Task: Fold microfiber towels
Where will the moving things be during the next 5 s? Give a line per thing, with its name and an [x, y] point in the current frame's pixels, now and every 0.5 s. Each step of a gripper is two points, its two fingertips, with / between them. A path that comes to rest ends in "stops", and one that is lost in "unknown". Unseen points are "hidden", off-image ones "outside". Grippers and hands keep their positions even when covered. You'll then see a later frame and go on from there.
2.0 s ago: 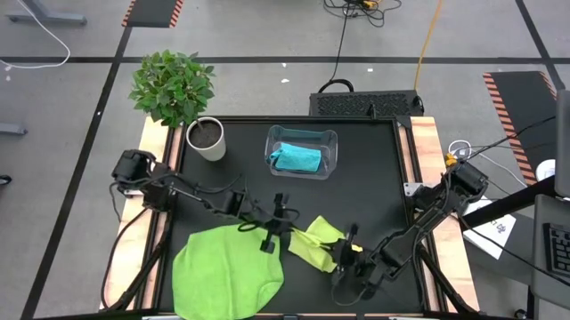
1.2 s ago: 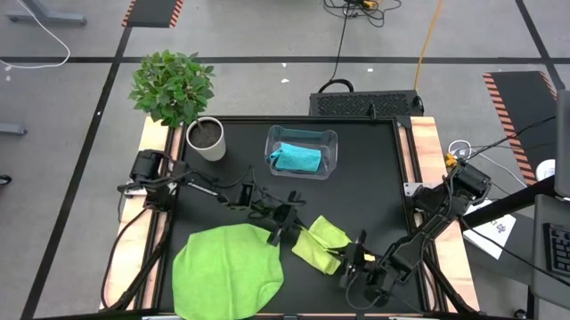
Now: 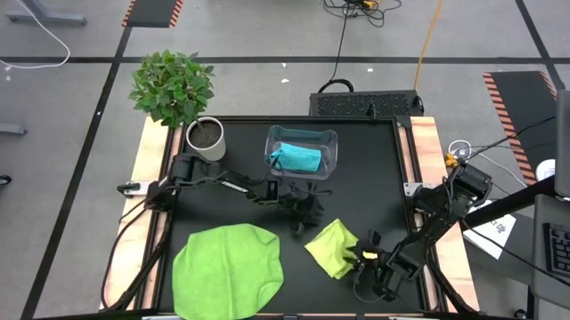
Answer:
left gripper: [322, 219]/[313, 228] [321, 222]/[311, 234] [314, 228]/[306, 241] [308, 233]/[301, 247] [304, 237]/[297, 252] [304, 238]/[297, 254] [302, 242]/[295, 257] [301, 245]/[292, 260] [301, 248]/[292, 263] [302, 250]/[294, 265] [303, 253]/[298, 265]
right gripper: [343, 259]/[346, 247] [338, 257]/[342, 240] [335, 253]/[338, 239] [332, 249]/[334, 237] [330, 246]/[331, 235] [328, 244]/[328, 232] [323, 247]/[324, 240] [321, 259]/[320, 254] [325, 272]/[322, 266] [335, 283]/[330, 275] [339, 284]/[334, 274]

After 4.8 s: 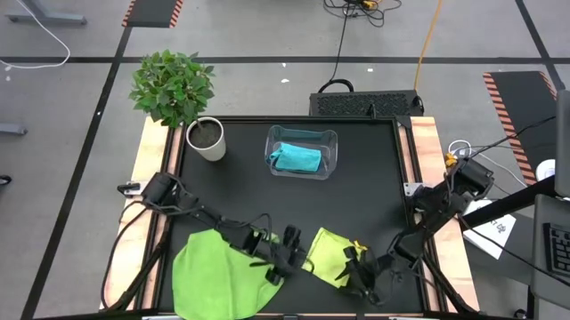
yellow microfiber towel: [330, 257] [330, 257] [327, 251] [325, 250] [325, 249] [327, 248] stops
left gripper: [304, 251]/[297, 265] [302, 256]/[299, 265] [305, 258]/[306, 262] [306, 251]/[307, 254] [306, 246]/[307, 250] [306, 245]/[308, 249] [311, 242]/[313, 246] [316, 241]/[318, 244] stops
right gripper: [340, 288]/[335, 280] [337, 279]/[333, 266] [326, 259]/[325, 246] [324, 259]/[322, 247] [322, 263]/[320, 251] [324, 272]/[321, 260] [332, 278]/[328, 268] [338, 277]/[336, 267] [333, 277]/[334, 267] [329, 277]/[334, 267] [333, 273]/[337, 267]

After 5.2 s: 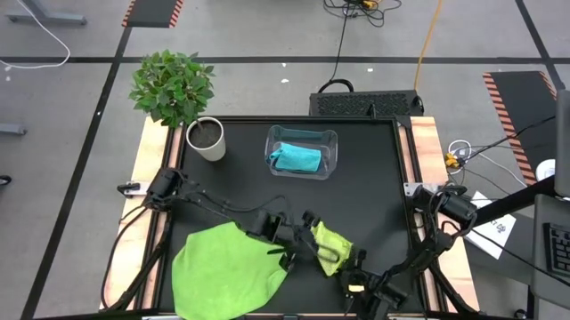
yellow microfiber towel: [330, 247] [326, 251] [321, 255] [317, 258] [315, 258] [313, 257] [310, 255] [311, 256] [313, 256] stops
left gripper: [317, 236]/[318, 239] [314, 237]/[314, 240] [311, 238]/[310, 240] [307, 238]/[305, 241] [301, 240]/[299, 243] [301, 241]/[299, 243] [304, 235]/[302, 237] [307, 235]/[306, 238] stops
right gripper: [334, 272]/[338, 267] [331, 268]/[334, 263] [329, 264]/[330, 260] [327, 261]/[326, 257] [323, 261]/[321, 258] [315, 265]/[314, 262] [314, 266]/[313, 264] [320, 269]/[319, 266] [325, 270]/[324, 268] stops

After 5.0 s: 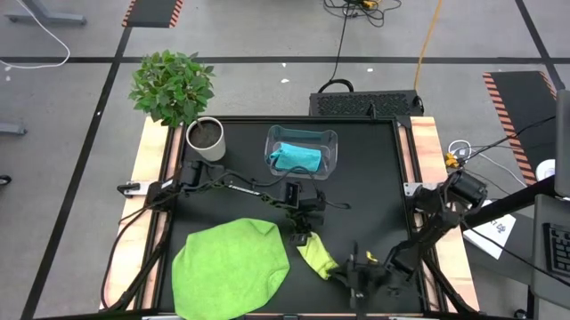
left gripper: [310, 235]/[308, 237] [310, 239]/[307, 241] [311, 237]/[304, 240] [311, 234]/[299, 239] [309, 238]/[295, 244] [307, 245]/[293, 249] [307, 243]/[293, 248] [305, 242]/[293, 247] stops
right gripper: [328, 273]/[327, 270] [317, 265]/[316, 262] [317, 264]/[316, 261] [317, 263]/[316, 261] [317, 264]/[317, 262] [318, 265]/[317, 262] [318, 265]/[317, 262] [318, 265]/[317, 262] [320, 271]/[319, 268] [324, 281]/[323, 276] [327, 283]/[323, 275]

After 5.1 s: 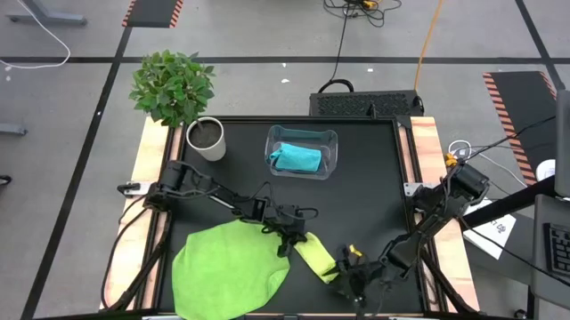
yellow microfiber towel: [316, 257] [318, 247] [320, 241] [322, 237] [322, 236] [322, 231] [322, 219] [317, 183] [309, 142] [298, 140] [294, 138]
left gripper: [306, 240]/[296, 244] [309, 234]/[297, 239] [309, 233]/[299, 239] [309, 234]/[301, 240] [308, 236]/[302, 241] [304, 239]/[298, 247] [294, 248]/[288, 260] [288, 249]/[282, 263] [285, 246]/[280, 258] [278, 244]/[276, 251] [255, 222]/[254, 228]
right gripper: [328, 284]/[322, 275] [325, 265]/[331, 257] [325, 248]/[334, 245] [329, 240]/[336, 237] [329, 232]/[334, 230] [328, 231]/[333, 228] [328, 218]/[332, 216] [324, 186]/[326, 183] [315, 148]/[316, 145] [303, 143]/[304, 139] [299, 140]/[300, 136]

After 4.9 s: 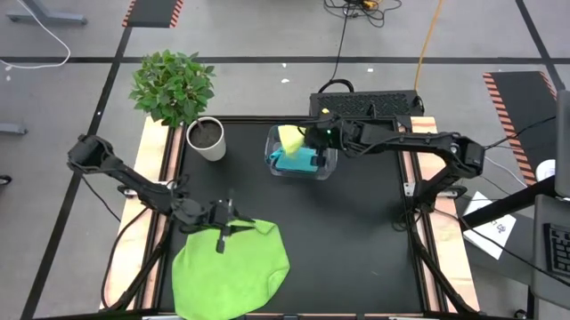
yellow microfiber towel: [295, 140] [293, 140] [297, 151] [301, 155] stops
left gripper: [256, 221]/[255, 228] [254, 224]/[253, 230] [253, 225]/[252, 231] [254, 223]/[253, 229] [254, 223]/[253, 229] [254, 224]/[253, 230] [248, 221]/[248, 227] [240, 216]/[239, 223] [230, 209]/[230, 216] stops
right gripper: [300, 141]/[301, 138] [297, 142]/[298, 138] [299, 151]/[299, 145] [300, 152]/[300, 142] [302, 151]/[303, 140] [321, 170]/[321, 159] [336, 190]/[335, 180] [349, 210]/[347, 203] [359, 224]/[356, 220] stops

